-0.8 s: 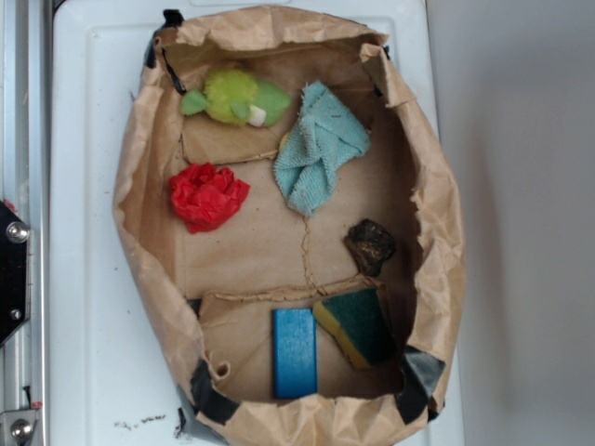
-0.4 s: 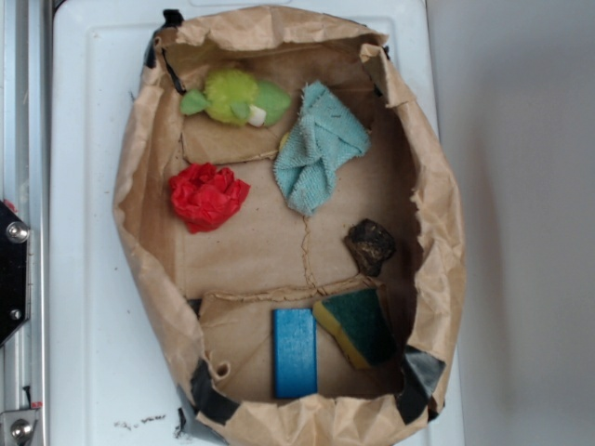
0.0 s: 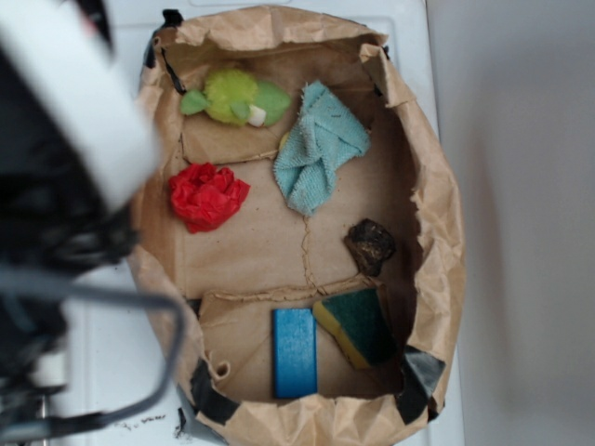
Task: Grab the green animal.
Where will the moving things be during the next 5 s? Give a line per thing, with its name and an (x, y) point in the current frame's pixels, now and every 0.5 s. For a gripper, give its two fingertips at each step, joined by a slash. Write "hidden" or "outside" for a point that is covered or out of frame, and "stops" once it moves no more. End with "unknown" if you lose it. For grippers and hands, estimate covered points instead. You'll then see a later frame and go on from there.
robot's right gripper: (80, 190)/(69, 330) (231, 105)/(237, 213) (252, 101)/(266, 202) (254, 101)/(268, 201) (299, 113)/(302, 203) (310, 108)/(302, 193) (303, 104)/(286, 185) (304, 99)/(289, 181) (302, 88)/(287, 172) (318, 74)/(305, 157) (306, 72)/(293, 151)

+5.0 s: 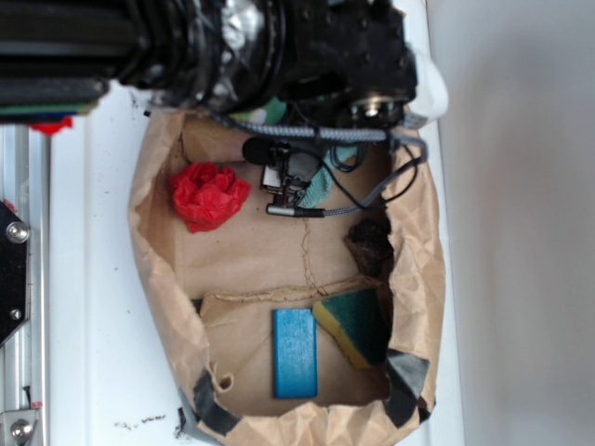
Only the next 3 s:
green plush animal: (235, 98) hidden (235, 107) (234, 108) (218, 125) (202, 153) (198, 174)
robot's right gripper: (306, 72)/(293, 151) (295, 76)/(281, 153) (292, 97)/(282, 150) (291, 105)/(283, 142) (282, 121)/(274, 158) (260, 144)/(248, 183) (268, 161)/(258, 193)

